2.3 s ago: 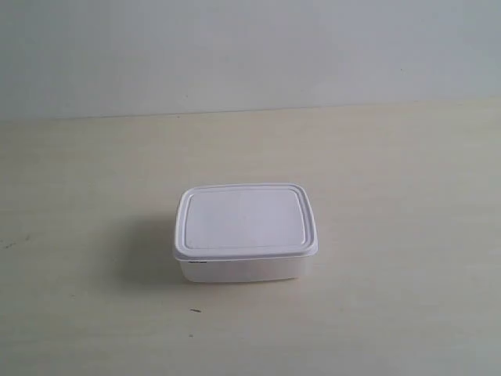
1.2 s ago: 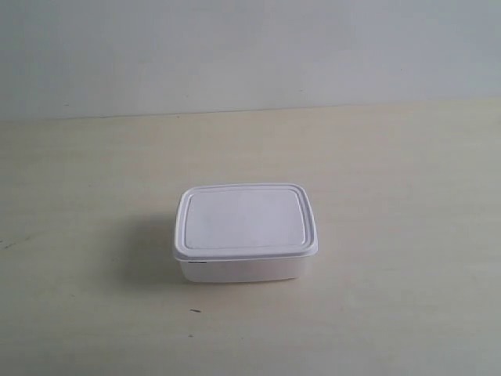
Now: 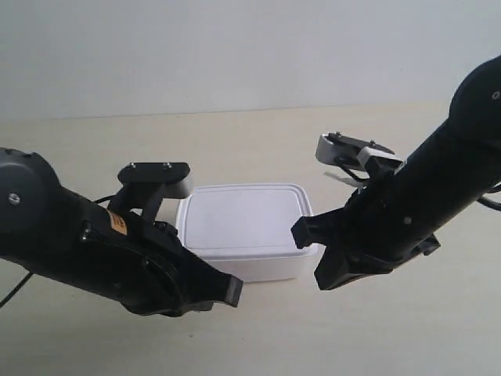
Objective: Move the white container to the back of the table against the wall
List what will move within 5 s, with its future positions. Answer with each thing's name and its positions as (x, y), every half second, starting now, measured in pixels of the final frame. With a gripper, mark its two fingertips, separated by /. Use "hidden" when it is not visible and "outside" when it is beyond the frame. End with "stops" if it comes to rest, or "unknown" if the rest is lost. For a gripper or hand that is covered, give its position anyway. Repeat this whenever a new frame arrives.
white lidded container: (245, 233) (245, 233) (245, 233) (246, 230) (243, 222) (243, 218) (246, 206) (246, 180) (246, 159) (247, 147) (247, 134)
robot's left gripper: (215, 299)/(216, 300) (216, 316)/(217, 316) (221, 295)/(222, 295) (231, 285)/(233, 285) (220, 270)/(221, 270) (222, 263)/(223, 263) (232, 244)/(233, 244) (221, 200)/(222, 200) (226, 190)/(227, 191) (237, 175)/(238, 176) (236, 162)/(237, 162)
robot's right gripper: (317, 282)/(318, 282) (293, 294)/(294, 294) (289, 286)/(289, 286) (289, 285)/(289, 285) (291, 277)/(292, 277) (291, 268)/(292, 268) (291, 249)/(292, 249) (264, 211)/(265, 211) (261, 192)/(262, 192) (264, 174)/(264, 174) (264, 161)/(264, 161)

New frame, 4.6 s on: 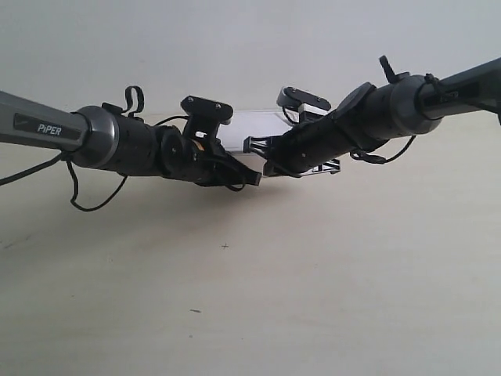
white lidded container: (247, 144) (247, 132) (245, 125) (243, 121) (243, 119) stops
robot's left gripper: (235, 173)/(236, 173) (237, 158)/(238, 158) (225, 151)/(226, 151) (215, 147)/(216, 147) (217, 139)/(217, 139) (222, 133)/(223, 133) (222, 131)/(222, 131) (221, 127)/(222, 127) (222, 143)/(223, 143) (193, 123)/(194, 123) (99, 73)/(100, 74)
robot's right gripper: (265, 172)/(265, 172) (262, 158)/(263, 158) (258, 149)/(258, 149) (254, 144)/(255, 144) (256, 142)/(256, 142) (257, 140)/(258, 140) (272, 141)/(273, 141) (277, 134)/(277, 134) (274, 138)/(275, 138) (296, 141)/(297, 141) (365, 87)/(366, 87)

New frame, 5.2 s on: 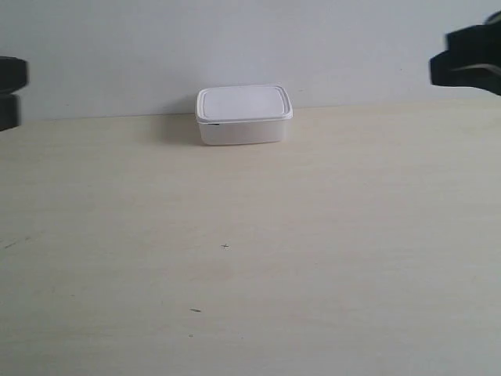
robot's left gripper: (20, 67)/(21, 67) outside outside outside outside outside outside outside outside stops
robot's right gripper: (436, 73)/(436, 73) outside (496, 161)/(497, 161) (498, 166)/(498, 166) outside outside outside outside stops

